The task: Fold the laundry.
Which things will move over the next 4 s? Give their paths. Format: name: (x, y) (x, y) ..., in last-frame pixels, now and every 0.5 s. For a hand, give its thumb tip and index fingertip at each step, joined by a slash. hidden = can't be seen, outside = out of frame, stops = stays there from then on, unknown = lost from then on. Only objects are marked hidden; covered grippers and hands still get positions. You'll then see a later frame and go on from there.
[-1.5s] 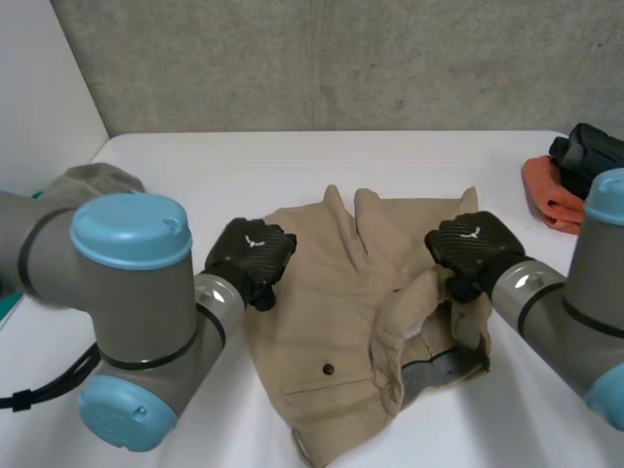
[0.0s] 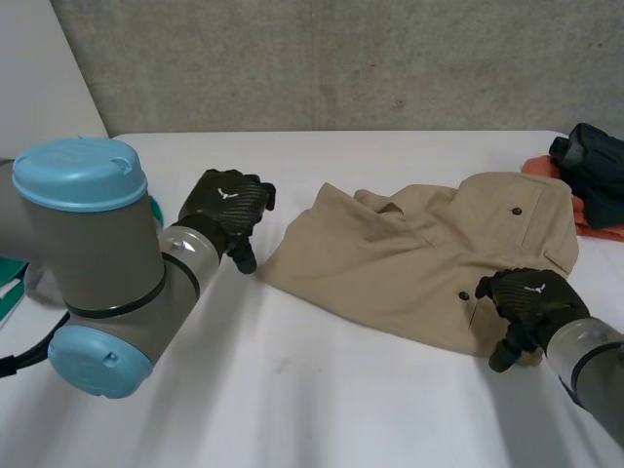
khaki shorts: (435, 261) (425, 249) (441, 249) (418, 237) (359, 211) (315, 205) (326, 265) (326, 262) (326, 251)
left gloved robot hand: (248, 268)/(270, 206) (253, 279)/(280, 199) (262, 274)/(283, 219) (243, 204)/(256, 176) (203, 98)/(214, 80) (174, 36)/(183, 9) (193, 183)/(206, 96) (232, 389)/(260, 325) (231, 323)/(249, 275)
right gloved robot hand: (495, 366)/(480, 293) (488, 304)/(474, 261) (480, 230)/(472, 206) (482, 164)/(476, 144) (489, 108)/(484, 87) (489, 89)/(482, 56) (464, 217)/(444, 145) (457, 307)/(429, 262) (458, 273)/(447, 254)

